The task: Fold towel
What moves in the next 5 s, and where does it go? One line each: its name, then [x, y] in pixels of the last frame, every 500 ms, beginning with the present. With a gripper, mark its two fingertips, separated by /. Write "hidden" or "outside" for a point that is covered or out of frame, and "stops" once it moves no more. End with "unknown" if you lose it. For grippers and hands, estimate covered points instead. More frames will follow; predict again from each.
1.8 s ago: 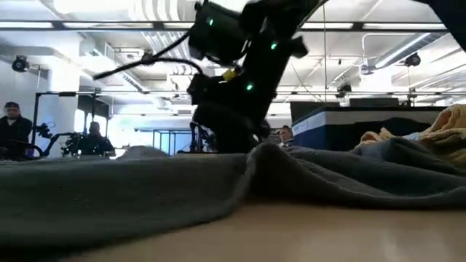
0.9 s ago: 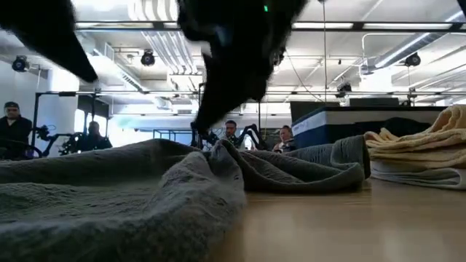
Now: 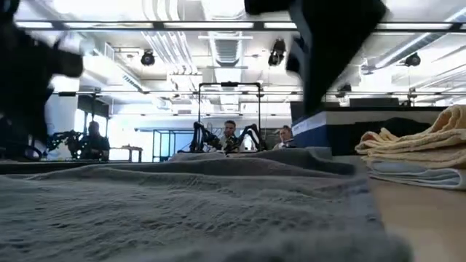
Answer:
gray towel: [182, 205] [185, 206] [200, 205] [218, 202] [218, 202] [219, 201] [219, 197] [207, 201] [195, 205] [171, 207] [173, 207]
left gripper: [38, 149]/[47, 146] [60, 163]/[72, 161] [102, 138]/[112, 135] [153, 111]/[160, 106] [178, 151]/[186, 149] [161, 159]/[174, 157] [135, 149]/[145, 148] [88, 147]/[97, 145] [41, 144]/[49, 142] [75, 130]/[82, 128] [105, 137]/[112, 135]
right gripper: [306, 114]/[314, 113] [265, 155]/[279, 154] [237, 157]/[250, 157] [226, 147]/[237, 147] [241, 171]/[256, 171] [242, 168]/[258, 168] [251, 156]/[267, 156] [249, 162]/[262, 162] [247, 167]/[258, 167] [242, 156]/[249, 156] [241, 152]/[249, 152]

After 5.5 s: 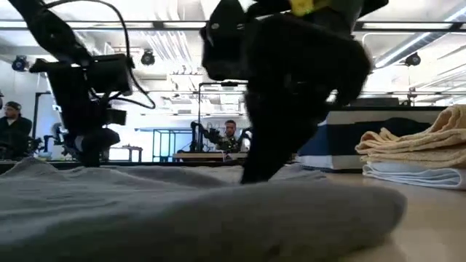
gray towel: [178, 207] [164, 204] [149, 202] [146, 203] [135, 203] [126, 200] [116, 197] [109, 195] [109, 195] [119, 194] [223, 203]
left gripper: [89, 169]/[97, 168] [80, 166]/[87, 165] [103, 147]/[111, 145] [120, 138]/[129, 134] [122, 176]/[137, 171] [119, 165]/[132, 161] [117, 155]/[127, 150] [115, 149]/[123, 144] [112, 153]/[121, 148] [113, 152]/[124, 147] [114, 149]/[123, 146]
right gripper: [242, 187]/[256, 187] [257, 169]/[269, 169] [285, 144]/[296, 144] [358, 177]/[374, 180] [305, 194]/[318, 200] [292, 175]/[308, 179] [278, 155]/[297, 158] [249, 155]/[277, 161] [182, 196]/[237, 215] [223, 177]/[245, 185] outside

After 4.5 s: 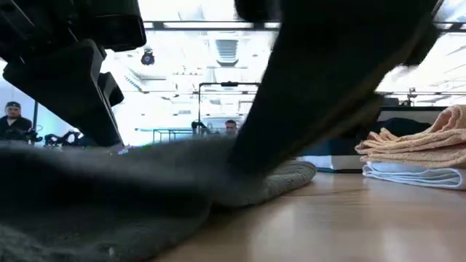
gray towel: [120, 194] [233, 204] [222, 210] [222, 210] [222, 210] [222, 210] [226, 208] [232, 183] [230, 125] [232, 119] [211, 137]
left gripper: [114, 152]/[124, 147] [114, 149]/[123, 146] [95, 96]/[104, 90] outside outside outside outside outside outside outside outside

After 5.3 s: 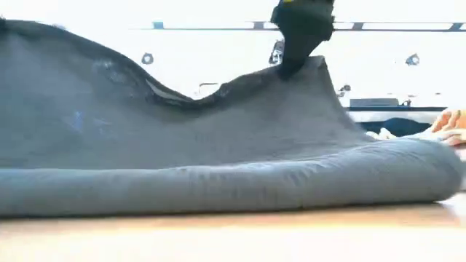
gray towel: [189, 143] [160, 148] [153, 156] [160, 165] [167, 175] [171, 180] [171, 180] [171, 180] [171, 180] [169, 180] [149, 175]
left gripper: [0, 31]/[5, 26] [31, 87]/[39, 84] [42, 100]/[49, 97] [51, 98]/[60, 95] [59, 96]/[71, 94] [65, 100]/[76, 97] [66, 111]/[73, 108] [72, 139]/[83, 138] [79, 162]/[90, 161] [83, 168]/[91, 167] [92, 151]/[98, 150]
right gripper: [281, 77]/[291, 76] [256, 108]/[264, 108] [251, 131]/[260, 131] [249, 136]/[257, 136] [247, 141]/[255, 141] [252, 147]/[259, 147] [266, 154]/[272, 155] [261, 160]/[268, 161] [254, 163]/[262, 164] stops

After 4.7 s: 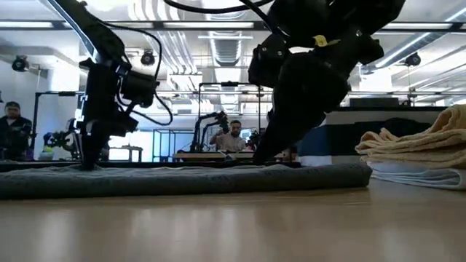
gray towel: [169, 180] [141, 173] [135, 174] [137, 175] [149, 177] [178, 183] [215, 191] [217, 194] [222, 198] stops
left gripper: [84, 170]/[91, 170] [96, 146]/[102, 145] [105, 146]/[112, 145] [105, 133]/[114, 132] [32, 160]/[40, 156] [0, 168]/[7, 161] [0, 160]/[1, 149] outside [83, 41]/[91, 36] [110, 89]/[117, 86] [137, 138]/[143, 135]
right gripper: [253, 163]/[261, 164] [253, 162]/[261, 164] [253, 158]/[261, 159] [240, 147]/[249, 150] [268, 175]/[287, 178] [314, 164]/[359, 163] [352, 132]/[428, 123] [379, 192]/[457, 226] [280, 99]/[288, 105] [275, 138]/[285, 143] [271, 177]/[281, 181]

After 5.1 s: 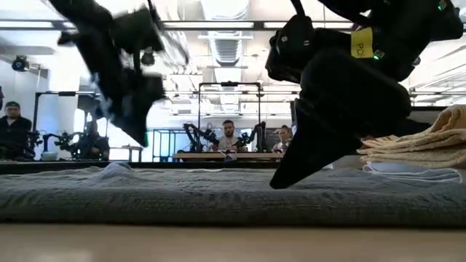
left gripper: [143, 148]/[148, 145] [96, 161]/[107, 158] [90, 174]/[95, 172] [92, 147]/[100, 145] [88, 141]/[96, 138] [96, 155]/[106, 152] [132, 137]/[138, 134] [130, 159]/[136, 157] [130, 169]/[137, 168] [134, 171]/[142, 169] [137, 167]/[144, 166]
right gripper: [270, 185]/[280, 188] [271, 185]/[283, 188] [277, 186]/[296, 187] [271, 157]/[286, 160] [251, 136]/[258, 139] [251, 154]/[259, 156] [241, 128]/[249, 136] [235, 165]/[249, 168] [236, 184]/[253, 185] stops

